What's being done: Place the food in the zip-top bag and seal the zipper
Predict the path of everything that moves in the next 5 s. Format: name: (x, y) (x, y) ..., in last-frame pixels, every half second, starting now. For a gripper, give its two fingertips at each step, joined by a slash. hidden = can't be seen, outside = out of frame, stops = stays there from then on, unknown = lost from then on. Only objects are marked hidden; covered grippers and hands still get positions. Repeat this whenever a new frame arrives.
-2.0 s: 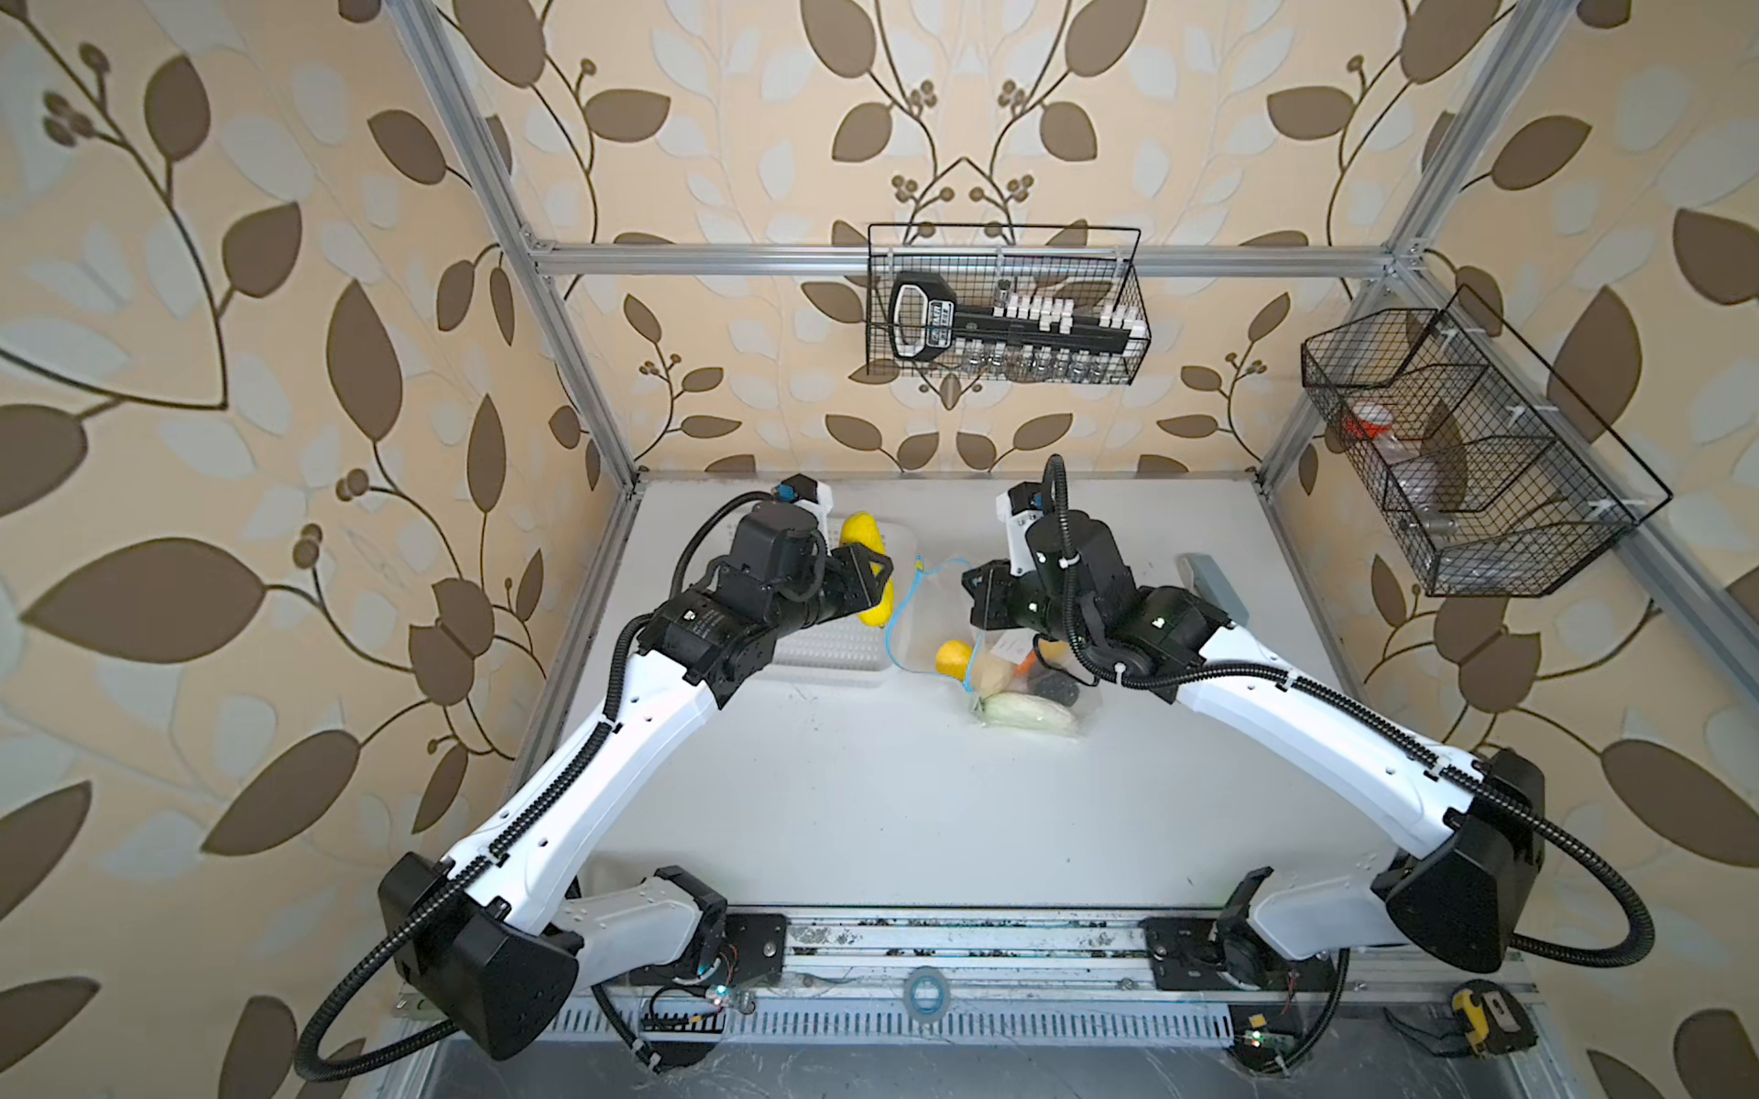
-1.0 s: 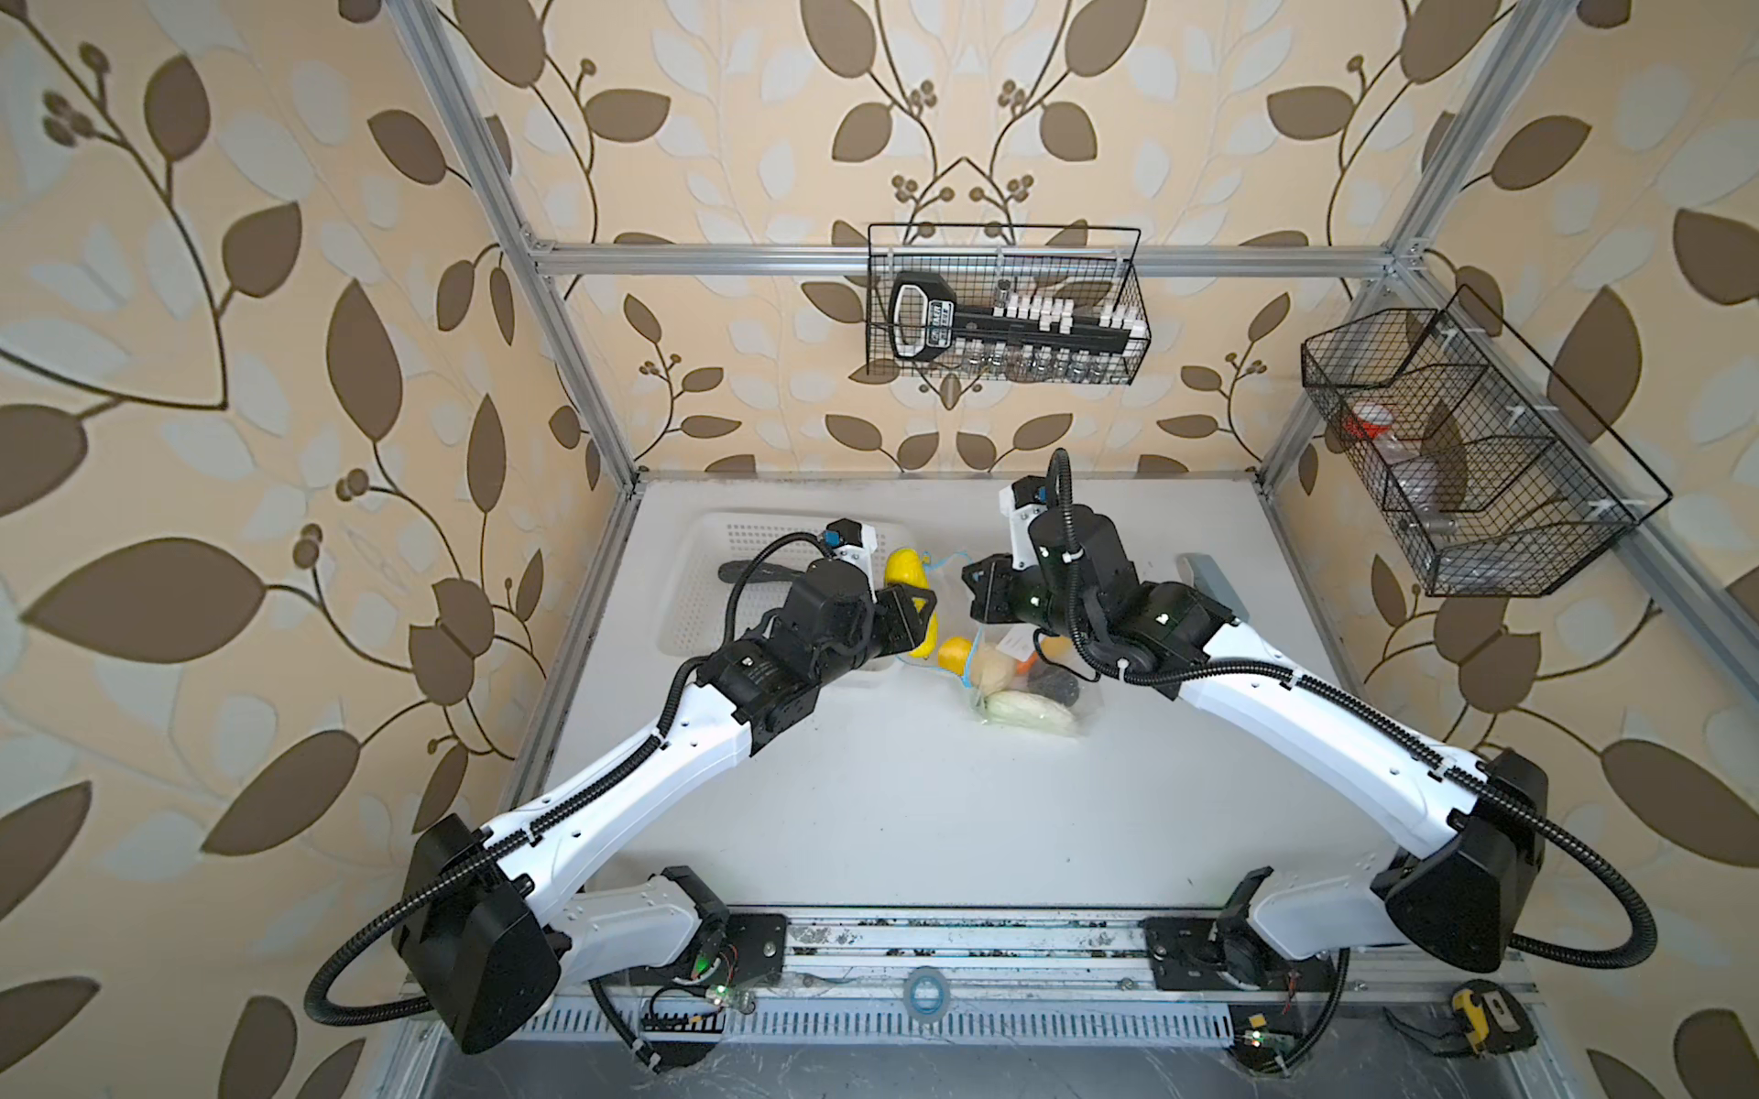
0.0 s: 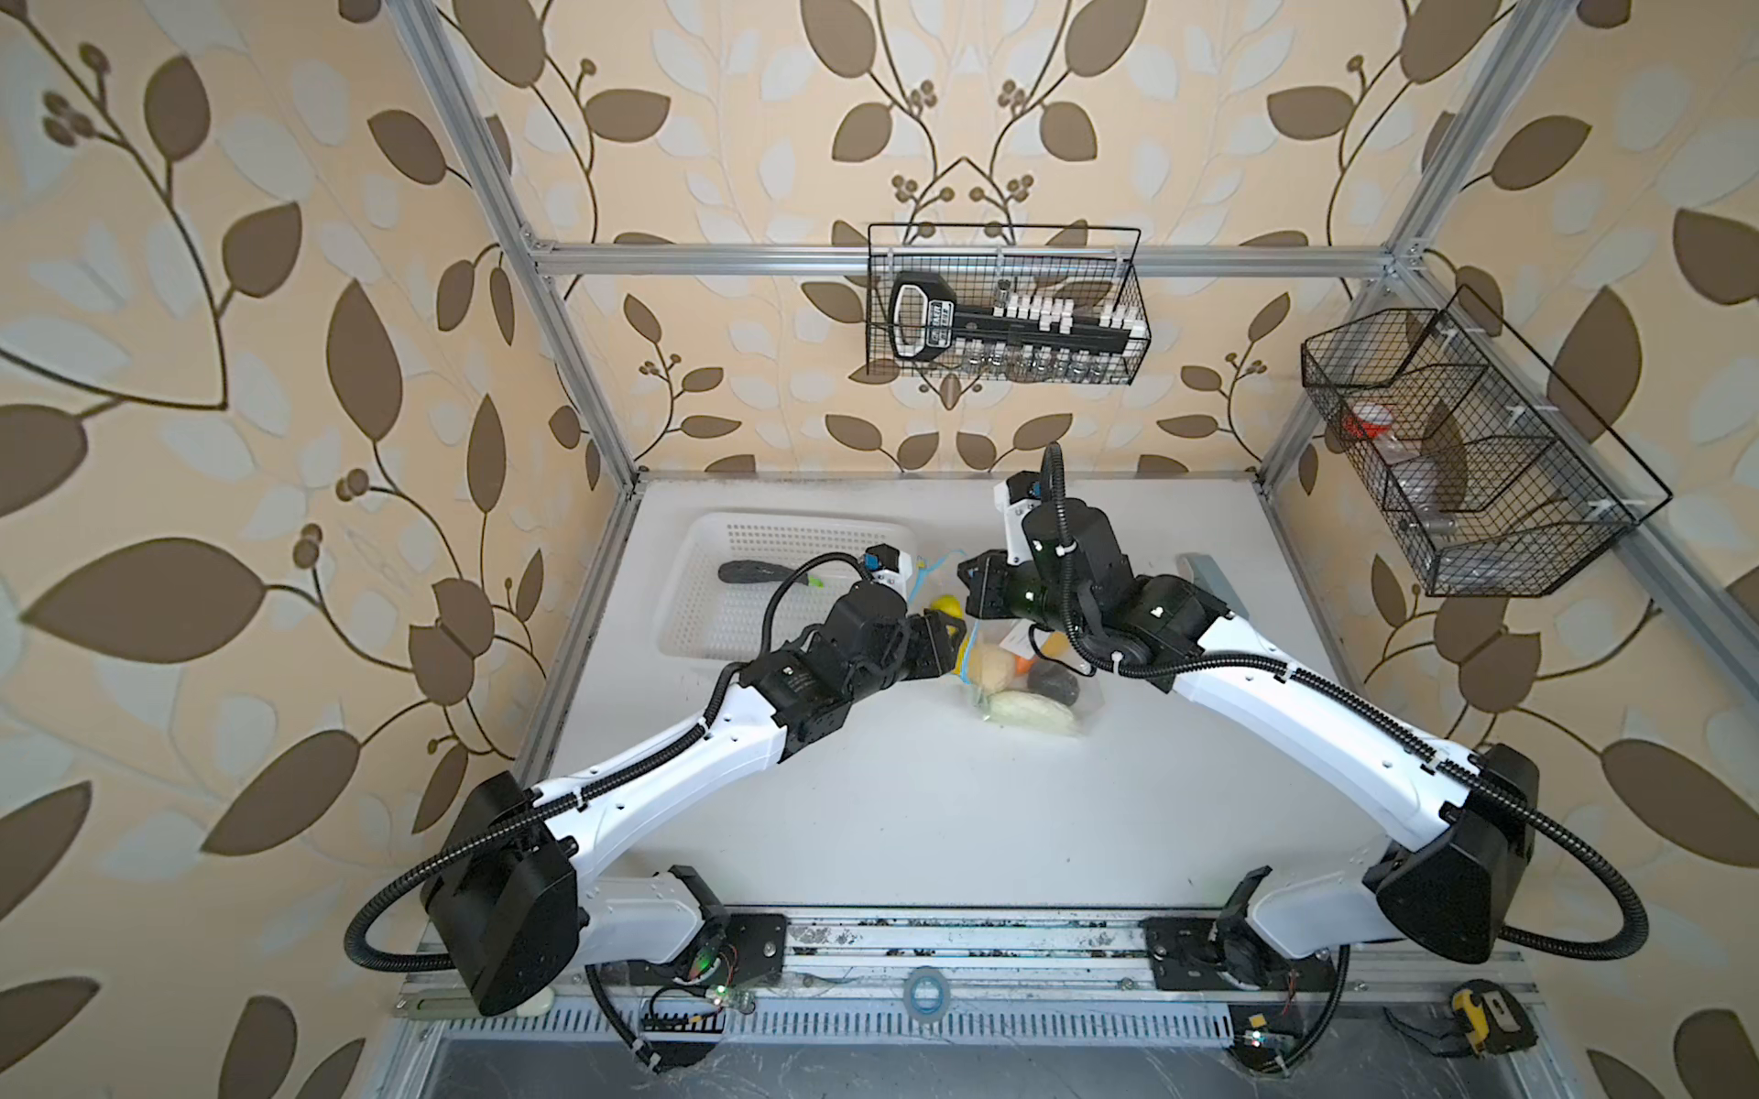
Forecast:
long yellow vegetable: (951, 632) (1006, 661) (1028, 668) stops
dark eggplant with green stem: (770, 574) (770, 574) (770, 574) hidden (770, 574) (770, 574) (770, 574) (770, 574) (765, 579) (789, 577) (854, 585)
robot's left gripper: (931, 631)/(963, 626) (928, 633)/(964, 629) (859, 598)/(919, 585) (758, 609)/(803, 578) (753, 590)/(779, 561) (743, 593)/(766, 566) (751, 587)/(771, 562) (759, 580)/(772, 565) (752, 580)/(764, 567) (777, 569)/(795, 555) (857, 589)/(875, 582)

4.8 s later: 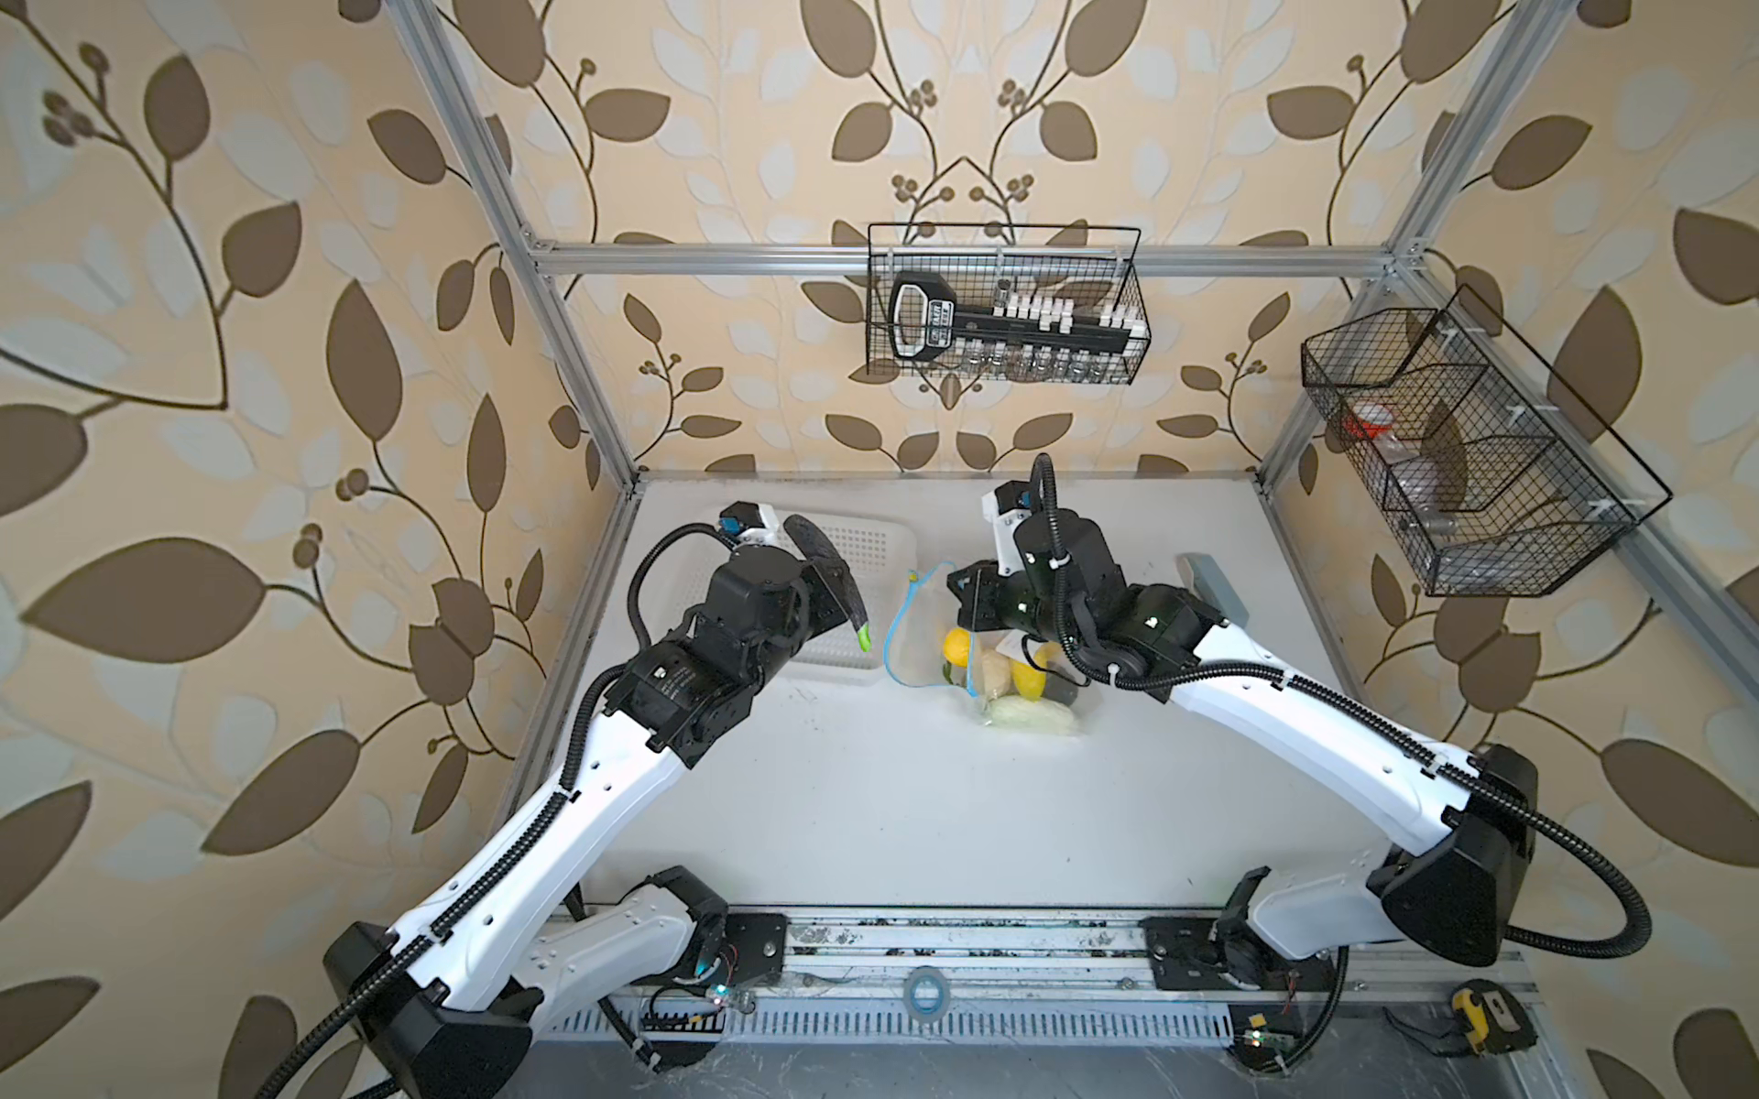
clear zip-top bag with blue zipper: (987, 648) (987, 648) (984, 651) (986, 651) (987, 649) (985, 647) (984, 646) (985, 646) (977, 654) (953, 685) (931, 709)
long yellow vegetable: (1028, 670) (1023, 670) (1015, 670) (1014, 670) (1014, 668) (1014, 668) (1014, 668) (1019, 668) (1001, 676) (924, 695) (908, 713)
dark eggplant with green stem: (830, 577) (890, 596) (920, 603) (947, 635) (953, 643) (956, 643) (956, 643) (961, 645) (968, 661) (957, 699) (938, 712)
small yellow lemon: (959, 648) (954, 646) (954, 651) hidden hidden (948, 659) (950, 659) (954, 660) (948, 665) (914, 683) (899, 700)
pale green cabbage: (1028, 712) (1020, 714) (1012, 717) (1011, 717) (1011, 715) (1011, 714) (1011, 714) (1014, 714) (997, 727) (947, 767) (943, 787)
beige potato: (995, 673) (989, 673) (985, 673) hidden hidden hidden hidden hidden hidden (925, 727) (919, 744)
robot's left gripper: (825, 576)/(843, 567) (888, 595)/(907, 589) (916, 606)/(937, 601) (934, 622)/(965, 620) (919, 628)/(976, 628) (884, 594)/(935, 586) (888, 605)/(919, 598) (913, 607)/(915, 606) (917, 602)/(918, 602) (935, 629)/(936, 629) (885, 666)/(886, 665)
robot's right gripper: (950, 581)/(952, 581) (949, 575)/(950, 575) (947, 573)/(948, 573) (948, 572)/(949, 572) (954, 567)/(955, 568) (960, 566)/(961, 566) (960, 567)/(961, 567) (962, 565)/(963, 565) (990, 574)/(991, 574) (1014, 612)/(1015, 611) (957, 644)/(958, 643)

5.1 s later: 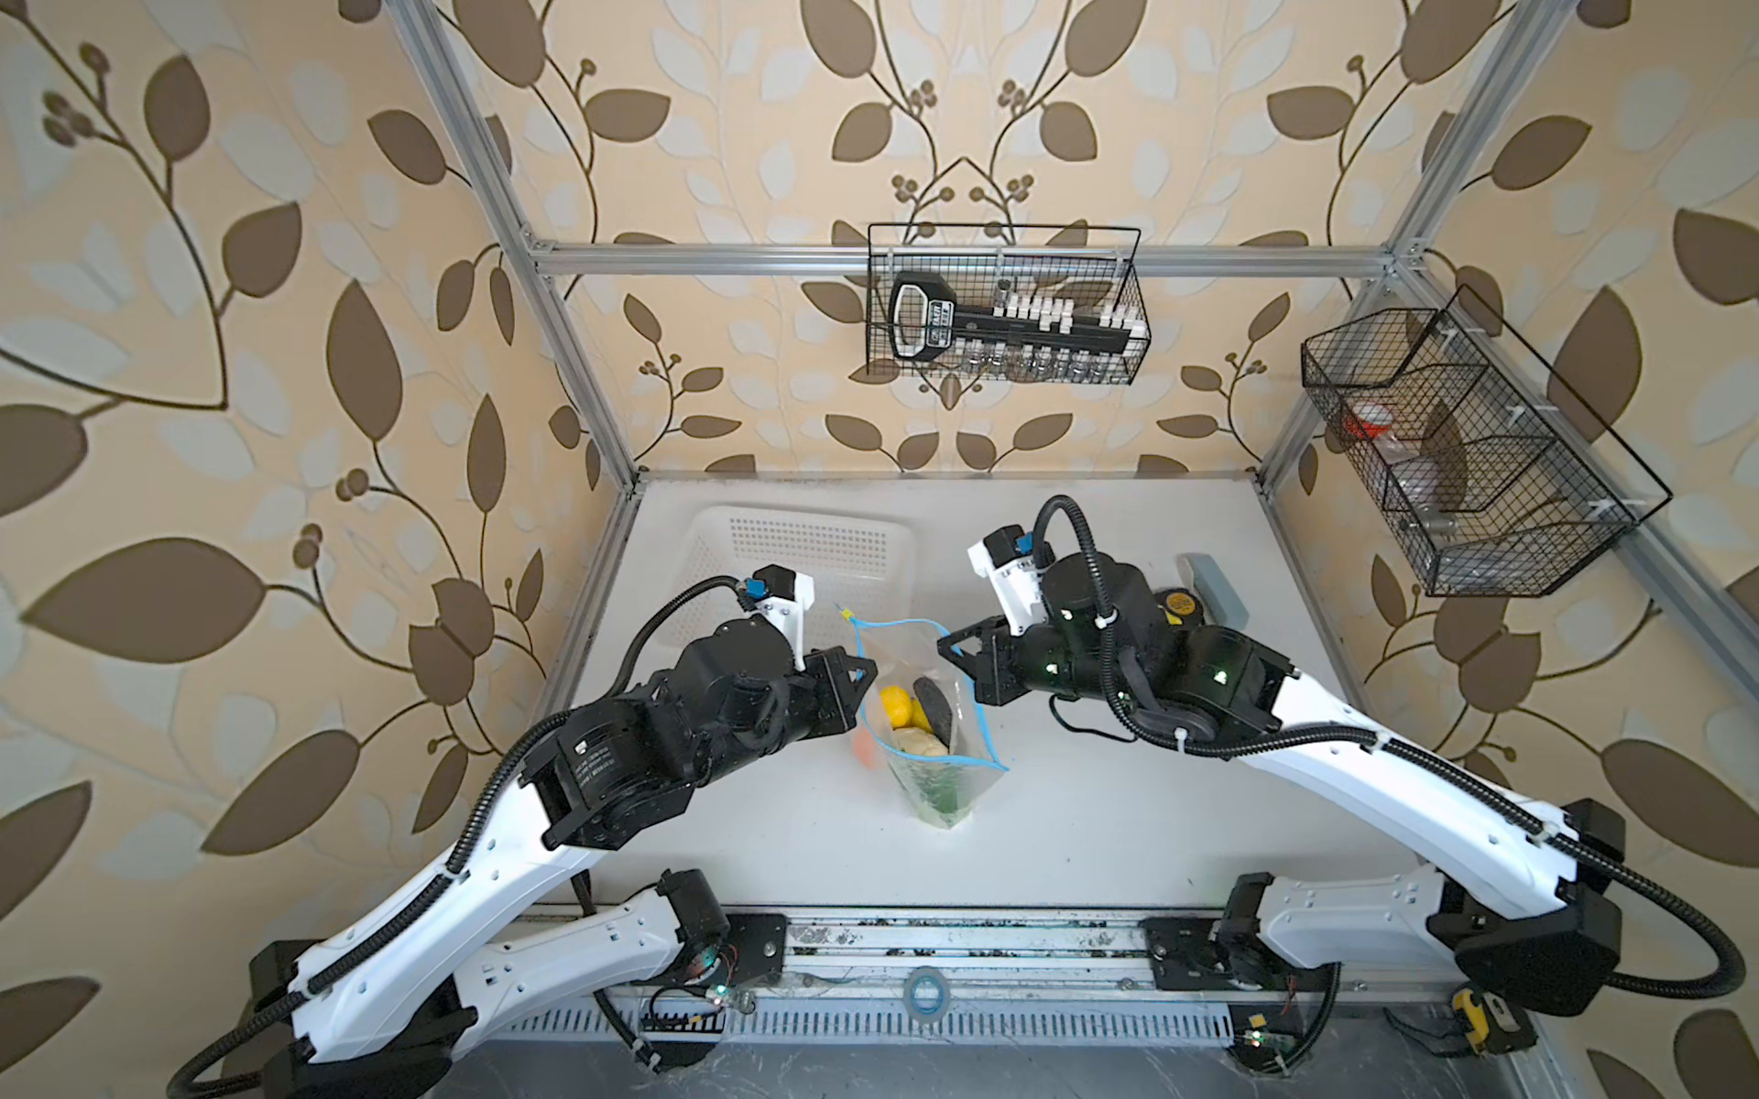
clear zip-top bag with blue zipper: (926, 714) (926, 714) (923, 712) (921, 712) (922, 713) (929, 717) (929, 710) (929, 703) (936, 697) (945, 690) (948, 687)
long yellow vegetable: (904, 717) (893, 720) (890, 720) (890, 720) (895, 734) (898, 753) (895, 748) (893, 742) (898, 739) stops
pale green cabbage: (943, 791) (932, 786) (932, 786) (932, 786) (950, 790) (979, 792) (982, 781) (984, 769) (989, 760) (995, 749) (1000, 743)
orange vegetable: (871, 742) (874, 734) (879, 728) (879, 728) (883, 753) (889, 785) (893, 783) (896, 780) (903, 776) (912, 771) (919, 769)
dark oval vegetable: hidden hidden hidden hidden hidden (938, 805) (939, 797) (940, 789) (948, 783) (958, 775) (964, 768)
robot's left gripper: (872, 669)/(873, 668) (873, 662)/(875, 661) (879, 653)/(880, 653) (877, 653)/(878, 653) (868, 651)/(870, 650) (862, 654)/(866, 653) (816, 655)/(886, 660) (804, 635)/(877, 672) (800, 565)/(861, 575) (822, 574)/(866, 585) (828, 598)/(868, 612)
robot's right gripper: (940, 646)/(941, 646) (952, 635)/(985, 614) (1029, 789)/(1038, 749) (1000, 774)/(1004, 756) (1000, 739)/(1001, 737) (1006, 668)/(1007, 666) (1013, 642)/(1013, 640) (1018, 634)/(1018, 633) (1028, 629)/(1028, 627) (1042, 607)/(1042, 605) (1038, 589)/(1038, 587)

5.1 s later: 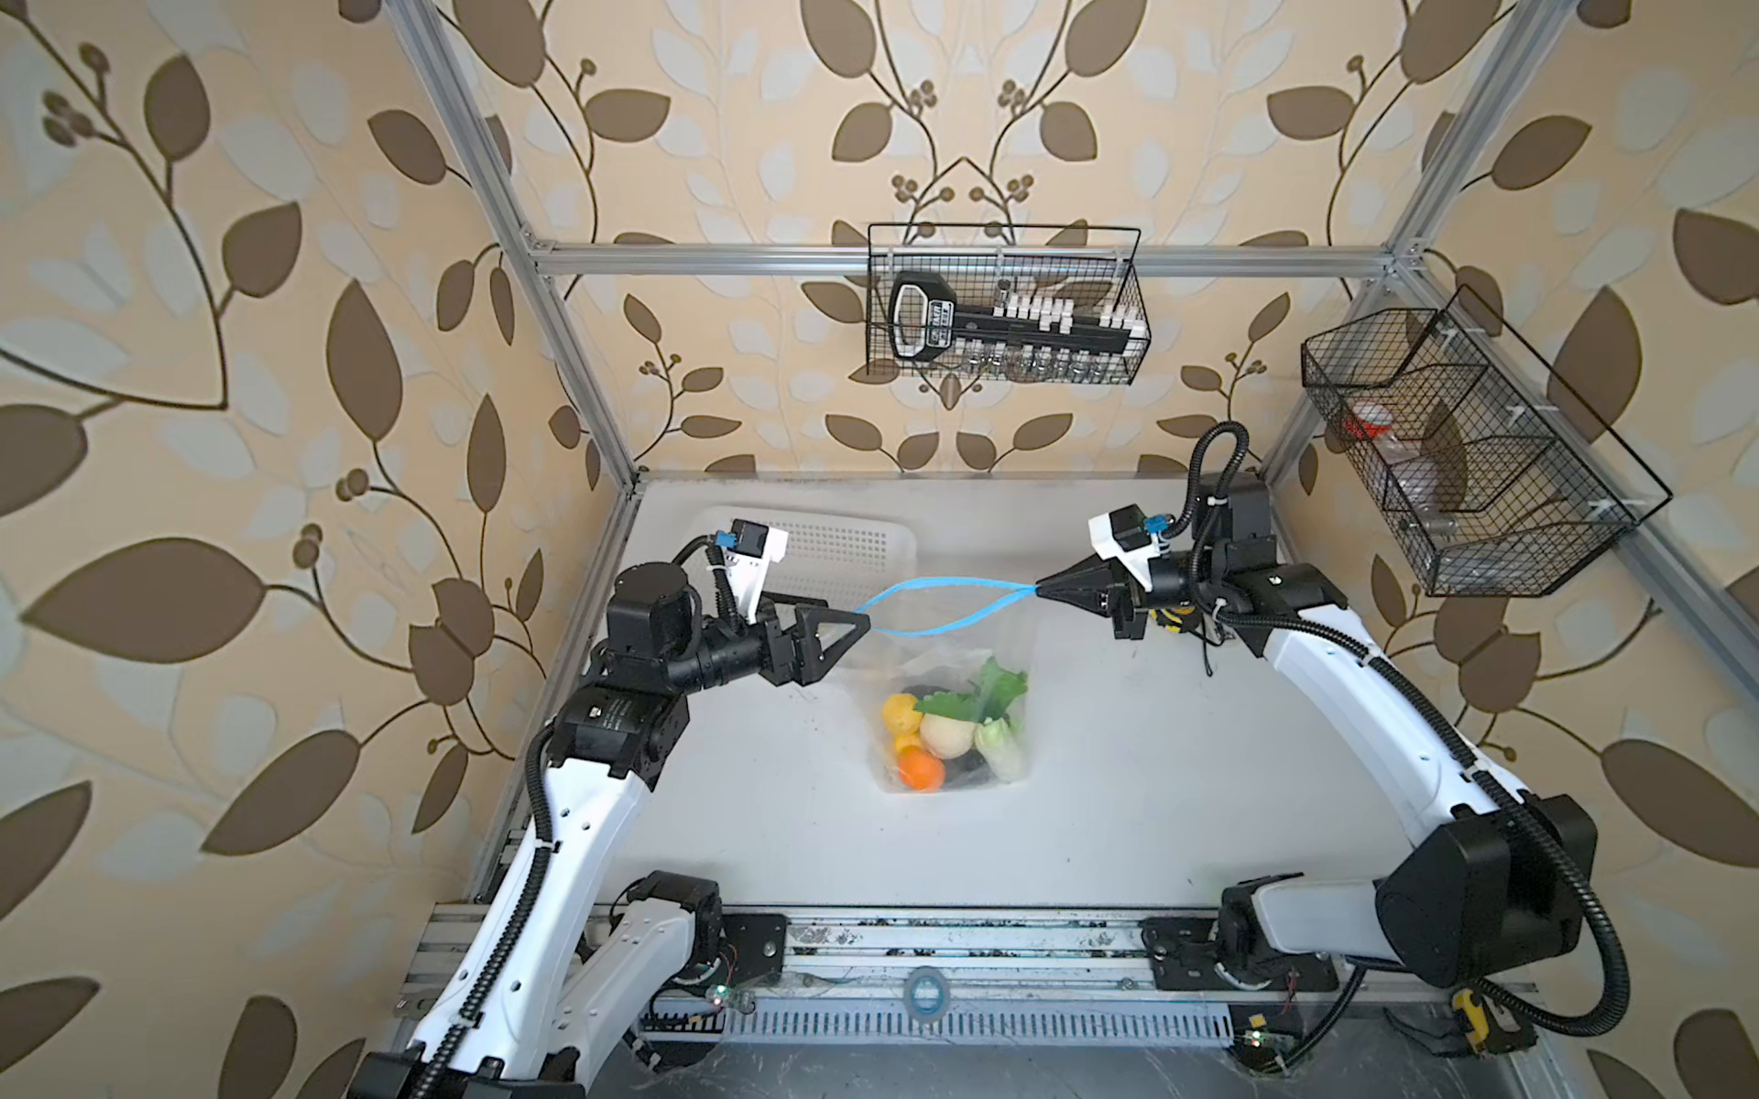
clear zip-top bag with blue zipper: (948, 687) (948, 680) (957, 668) (963, 656) (965, 654) (965, 654) (962, 655) (950, 662) (936, 675) stops
long yellow vegetable: (910, 734) (914, 731) (928, 720) (937, 709) (935, 709) (937, 709) (933, 712) (914, 729) (895, 747) stops
dark eggplant with green stem: (940, 703) (940, 699) (947, 682) (948, 670) (948, 668) (948, 668) (946, 670) (933, 682) (917, 697) stops
small yellow lemon: (901, 714) (906, 712) (918, 701) (926, 690) (926, 689) (926, 687) (923, 690) (906, 707) (890, 721) stops
pale green cabbage: (1000, 742) (1005, 730) (1017, 700) (1023, 677) (1023, 670) (1022, 671) (1017, 675) (1002, 688) (986, 704) stops
orange vegetable: (921, 769) (930, 762) (949, 746) (963, 730) (965, 728) (965, 725) (961, 727) (942, 737) (926, 752) stops
beige potato: (945, 734) (952, 727) (967, 708) (976, 687) (976, 678) (976, 676) (972, 678) (955, 690) (937, 702) stops
dark oval vegetable: (965, 767) (974, 760) (991, 734) (1000, 713) (1000, 706) (1000, 706) (997, 709) (977, 723) (959, 738) stops
robot's left gripper: (828, 605)/(866, 620) (830, 630)/(858, 640) (832, 639)/(854, 647) (846, 642)/(868, 651) (870, 662)/(890, 676) (870, 672)/(877, 677) (873, 661)/(874, 662) (872, 661)/(873, 662) (867, 670)/(868, 671) stops
robot's right gripper: (1038, 589)/(1038, 588) (1041, 578)/(1041, 576) (1047, 558)/(1047, 557) (1047, 547)/(1047, 546) (1044, 544)/(1044, 543) (1044, 543)/(1044, 541) (1044, 542)/(1044, 541) (1046, 563)/(1046, 551) (1000, 633)/(992, 590) (912, 678)/(896, 634) (872, 675)/(857, 639)

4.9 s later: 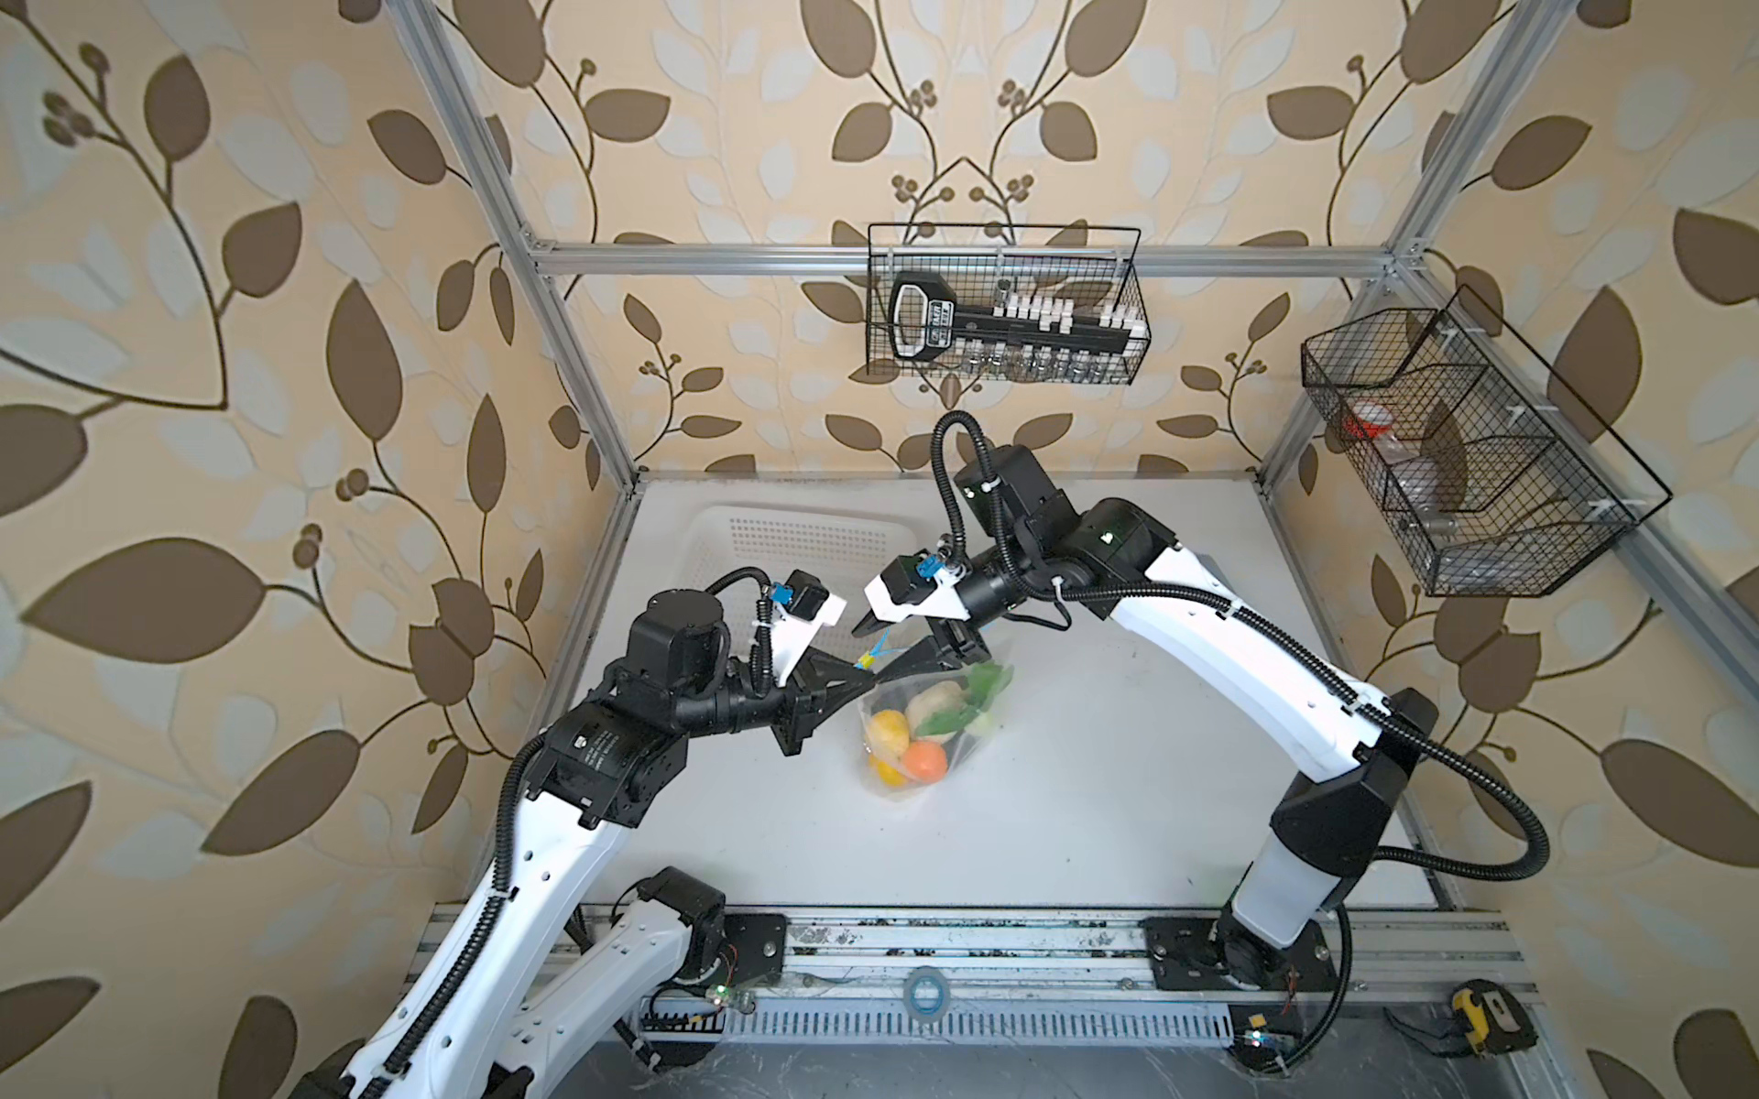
clear zip-top bag with blue zipper: (932, 687) (932, 687) (930, 687) (926, 687) (922, 687) (917, 687) (911, 685) (905, 683) stops
long yellow vegetable: (893, 758) (893, 758) (891, 758) (886, 758) (878, 758) (870, 757) (864, 753) (859, 748) (857, 744) stops
dark eggplant with green stem: (915, 703) (915, 703) (913, 703) (910, 703) (905, 703) (900, 703) (894, 702) (890, 700) stops
small yellow lemon: (888, 731) (888, 734) (886, 734) (881, 733) (874, 732) (867, 730) (861, 725) (857, 721) stops
pale green cabbage: (981, 712) (981, 712) (979, 712) (975, 714) (969, 717) (963, 720) (957, 720) (953, 720) stops
orange vegetable: (926, 761) (926, 761) (924, 763) (919, 764) (911, 764) (902, 763) (893, 760) (886, 757) (882, 753) stops
beige potato: (934, 709) (934, 712) (932, 712) (928, 712) (923, 713) (917, 714) (913, 714) (909, 714) stops
dark oval vegetable: (956, 745) (956, 745) (954, 747) (950, 749) (943, 751) (936, 753) (930, 753) (925, 752) stops
robot's left gripper: (872, 677)/(873, 678) (872, 678)/(873, 678) (872, 677)/(873, 678) (867, 676)/(868, 677) (863, 671)/(864, 672) (858, 670)/(859, 670) (850, 664)/(851, 665) (834, 657)/(835, 658) (819, 651)/(821, 652) (811, 648)/(812, 649) (795, 643)/(796, 644)
robot's right gripper: (875, 676)/(857, 635) (869, 664)/(863, 649) (868, 663)/(863, 650) (866, 660)/(864, 656) (873, 647)/(872, 645) (892, 630)/(892, 628) (903, 618)/(903, 616) (915, 610)/(915, 608) (920, 606)/(920, 604) stops

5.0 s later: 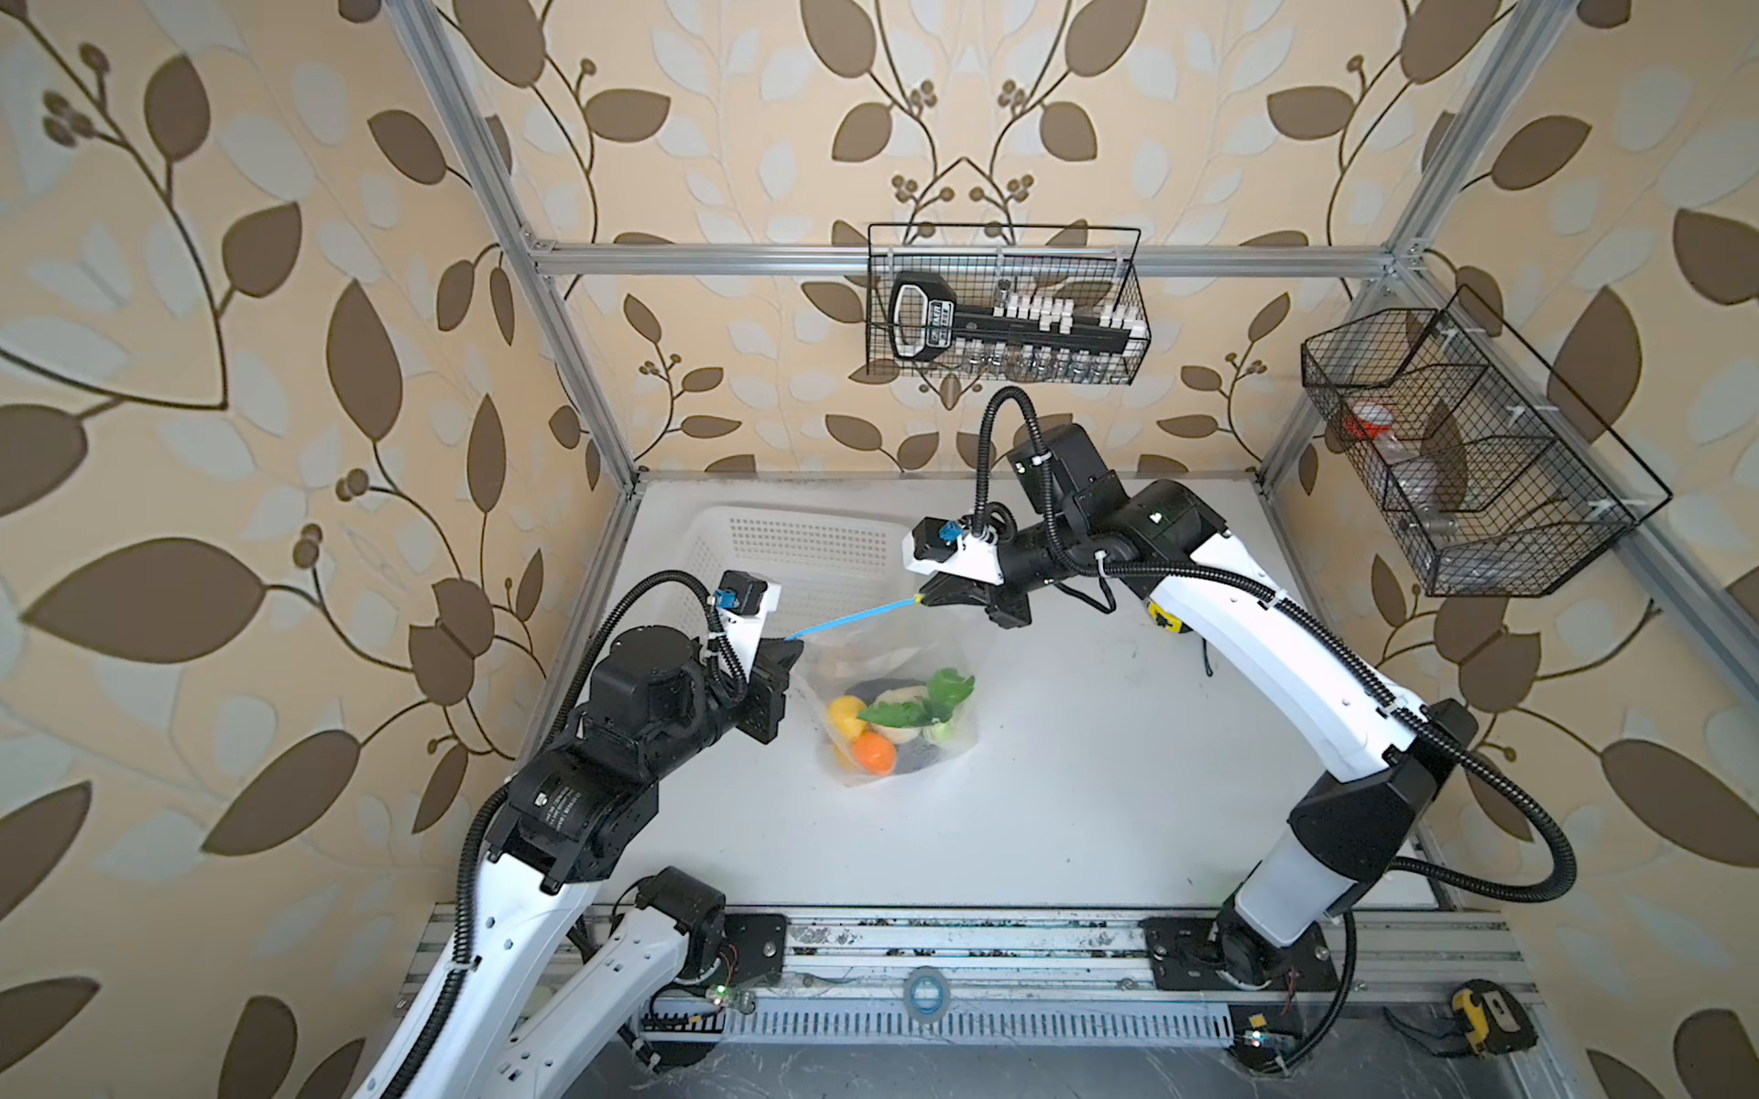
clear zip-top bag with blue zipper: (893, 681) (885, 681) (885, 681) (887, 679) (885, 679) (887, 681) (890, 686) (890, 685) (914, 686) (965, 702) (1014, 717)
long yellow vegetable: (849, 739) (844, 736) (844, 736) (848, 736) (844, 736) (845, 736) (848, 736) (847, 736) (875, 728) (920, 731) (967, 747)
dark eggplant with green stem: (879, 695) (874, 695) (874, 695) (876, 695) (874, 695) (876, 695) (879, 695) (877, 695) (903, 689) (955, 701) (1003, 720)
small yellow lemon: (847, 714) (836, 714) (836, 715) (838, 716) (834, 714) (838, 714) (843, 712) (840, 714) (864, 706) (917, 709) (965, 725)
pale green cabbage: (943, 723) (934, 725) (935, 725) (936, 721) (934, 722) (935, 721) (937, 725) (935, 725) (969, 719) (1016, 752) (1058, 783)
orange vegetable: (871, 753) (860, 753) (861, 753) (864, 753) (861, 752) (864, 751) (865, 752) (864, 753) (891, 746) (929, 755) (973, 775)
beige potato: (896, 714) (888, 720) (888, 720) (890, 720) (888, 720) (889, 720) (892, 720) (891, 720) (916, 716) (965, 733) (1011, 753)
dark oval vegetable: (913, 753) (901, 758) (902, 758) (905, 754) (904, 755) (905, 754) (907, 757) (905, 756) (932, 749) (968, 772) (1014, 800)
robot's left gripper: (797, 644)/(797, 644) (779, 637)/(780, 637) (772, 637)/(774, 637) (771, 639)/(773, 639) (768, 639)/(770, 639) (775, 636)/(776, 636) (802, 638)/(803, 638) (802, 638)/(803, 639) (747, 603)/(819, 644) stops
robot's right gripper: (926, 598)/(926, 596) (933, 593)/(933, 591) (949, 588)/(949, 586) (962, 578)/(962, 576) (979, 573)/(979, 571) (985, 585)/(988, 556) (907, 614)/(905, 568) (905, 600)/(905, 598) (932, 604)/(932, 602) (1005, 651)/(1005, 649) (1057, 597)/(1058, 595)

